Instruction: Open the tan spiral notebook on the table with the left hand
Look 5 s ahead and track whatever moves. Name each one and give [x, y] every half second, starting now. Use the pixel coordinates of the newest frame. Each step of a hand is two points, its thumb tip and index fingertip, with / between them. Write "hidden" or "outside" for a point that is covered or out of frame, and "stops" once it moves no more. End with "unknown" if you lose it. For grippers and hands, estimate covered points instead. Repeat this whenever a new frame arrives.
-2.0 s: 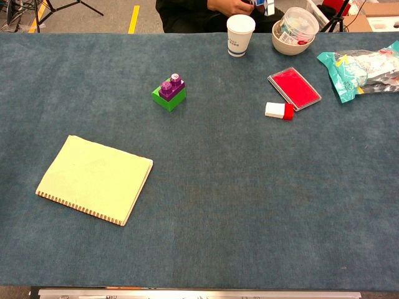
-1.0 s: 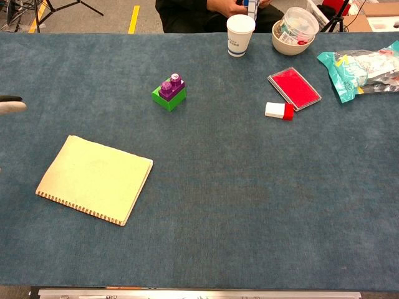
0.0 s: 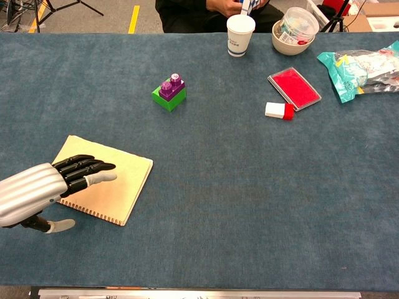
tan spiral notebook: [95, 179] [95, 179] [95, 179] [102, 167] [102, 156] [102, 154] [102, 154] [102, 154] [101, 162] [103, 165] [104, 166]
blue and white twist puzzle: [249, 4] [259, 6] [260, 5] [258, 6] [265, 4] [266, 3] [266, 2] [274, 1] [259, 3] stops
five-fingered robot hand: [75, 222]/[117, 176] [92, 222]/[135, 179] [102, 221]/[142, 178] [122, 199]/[159, 155] [130, 160]/[162, 115] [116, 131]/[134, 94] [92, 123]/[94, 115] [74, 134]/[75, 126] [64, 155]/[66, 143] [95, 163]/[107, 127] [128, 179]/[150, 130]
human hand on the left: [241, 2]/[243, 7] [246, 2]/[246, 6] [251, 1]/[249, 6] [251, 1]/[251, 6] [253, 1]/[251, 6] [251, 3]/[249, 9] [251, 2]/[250, 9] [254, 2]/[252, 8] [253, 4]/[251, 9] [251, 3]/[249, 9] [250, 3]/[248, 8]
human hand on the right: [260, 1]/[254, 8] outside [268, 1]/[266, 4] [267, 1]/[264, 6] outside outside [261, 4]/[259, 10] [259, 4]/[258, 11] [266, 2]/[259, 11] stops

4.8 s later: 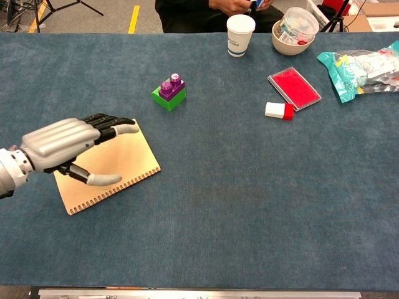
tan spiral notebook: [104, 166] [104, 166] [104, 166] [104, 166] [95, 158] [85, 151] [80, 148] [80, 148] [80, 148] [90, 150] [103, 152]
blue and white twist puzzle: [257, 3] [257, 3] [265, 4] [266, 7] [268, 6] [270, 4] [269, 3] [263, 2] [256, 3] stops
five-fingered robot hand: [122, 178]/[138, 130] [138, 181]/[166, 132] [153, 185]/[177, 135] [154, 181]/[175, 133] [144, 162]/[166, 115] [132, 140]/[153, 92] [113, 115]/[119, 74] [58, 123]/[54, 106] [36, 156]/[34, 141] [49, 177]/[49, 161] [62, 176]/[66, 148]

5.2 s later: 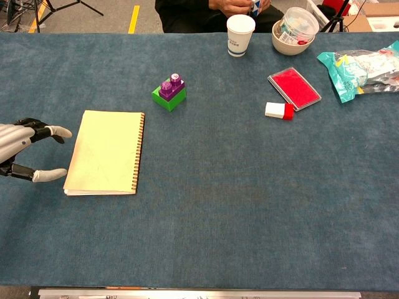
tan spiral notebook: [107, 153] [107, 153] [107, 153] [107, 153] [106, 152] [105, 148] [106, 146] [110, 143] [115, 145] [122, 150] [130, 154]
blue and white twist puzzle: [256, 6] [255, 6] [258, 5] [260, 4] [259, 4] [257, 5] [253, 4] [254, 5] [265, 4] [269, 7] [250, 4]
five-fingered robot hand: [67, 171]/[72, 135] [57, 167]/[90, 120] [65, 156]/[100, 115] [62, 157]/[100, 123] [76, 161]/[114, 130] [84, 157]/[123, 128] [95, 153]/[135, 121] [114, 153]/[150, 105] [136, 156]/[169, 103] [151, 179]/[188, 126] [159, 187]/[198, 133]
human hand on the left: [252, 2]/[250, 9] [251, 3]/[249, 11] [250, 2]/[251, 7] [250, 2]/[251, 7] [250, 2]/[252, 7] [248, 1]/[252, 7] [248, 1]/[254, 7] [244, 3]/[249, 10] [254, 7]/[255, 13] [248, 1]/[253, 10] [235, 3]/[243, 14]

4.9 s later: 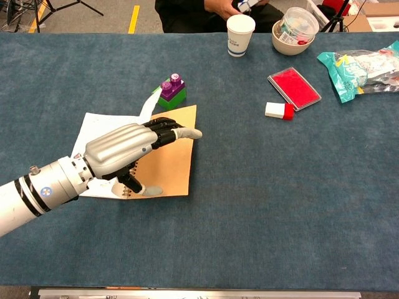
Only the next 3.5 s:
blue and white twist puzzle: [249, 4] [254, 3] [256, 2] [263, 3] [254, 7] [246, 7] [252, 4] [252, 4]
five-fingered robot hand: [163, 190]/[202, 135] [145, 178]/[182, 122] [91, 164]/[126, 114] [100, 166]/[138, 115] [143, 181]/[183, 136] [142, 176]/[181, 132] [66, 136]/[82, 74] outside
human hand on the left: [234, 3]/[241, 14] [238, 2]/[249, 11] [243, 2]/[253, 7] [254, 2]/[252, 8] [246, 3]/[236, 16] [240, 1]/[241, 15] [240, 1]/[252, 12] [241, 1]/[251, 11]
human hand on the right: [262, 1]/[256, 5] [274, 2]/[267, 11] [274, 2]/[262, 10] [276, 1]/[268, 8] [275, 1]/[271, 8] [258, 1]/[254, 6] [271, 2]/[262, 8] [270, 2]/[259, 9]

